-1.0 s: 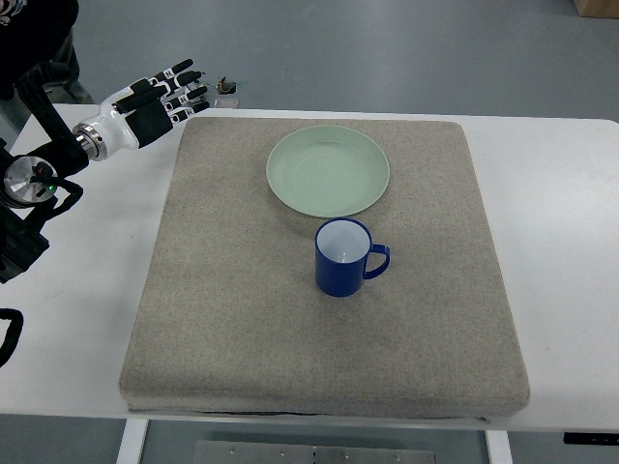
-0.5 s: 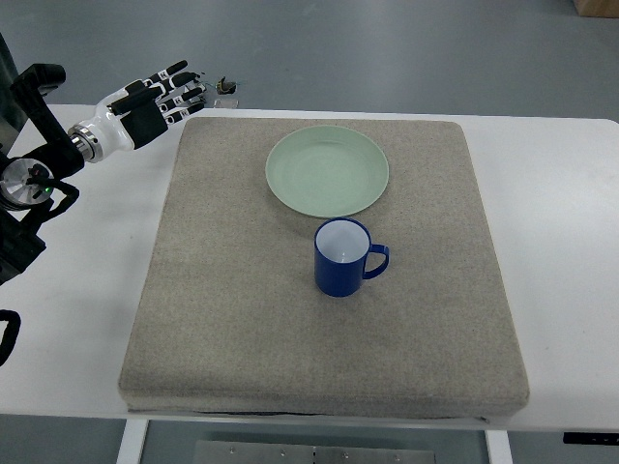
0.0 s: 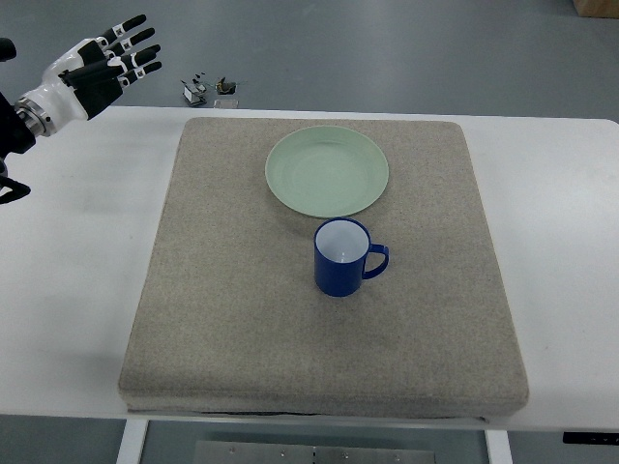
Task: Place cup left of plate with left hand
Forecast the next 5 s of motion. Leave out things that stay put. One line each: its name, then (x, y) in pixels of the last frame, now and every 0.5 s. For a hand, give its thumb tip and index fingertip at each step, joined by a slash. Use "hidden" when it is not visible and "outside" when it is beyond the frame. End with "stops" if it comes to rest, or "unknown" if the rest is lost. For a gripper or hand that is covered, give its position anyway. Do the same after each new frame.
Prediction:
blue mug with white interior: (346, 257) (346, 257) (346, 257) (346, 257) (346, 257) (346, 257) (346, 260) (314, 226) (234, 145) (204, 136) (201, 147)
black and white five-fingered robot hand: (122, 70)/(145, 17) (203, 151)/(210, 87) (271, 238)/(293, 167) (310, 268)/(332, 199) (327, 274)/(349, 208) (340, 278)/(362, 216) (348, 280)/(361, 229) (321, 237)/(325, 193) (248, 149)/(236, 113) (219, 135)/(203, 104) (216, 145)/(197, 106)

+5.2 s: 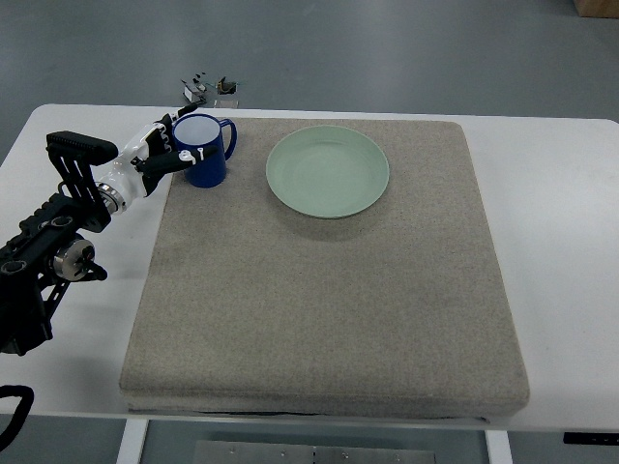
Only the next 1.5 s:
black and white five-fingered robot hand: (218, 150)/(198, 104) (175, 121)/(171, 75) (132, 93)/(145, 46) (98, 70)/(123, 22)

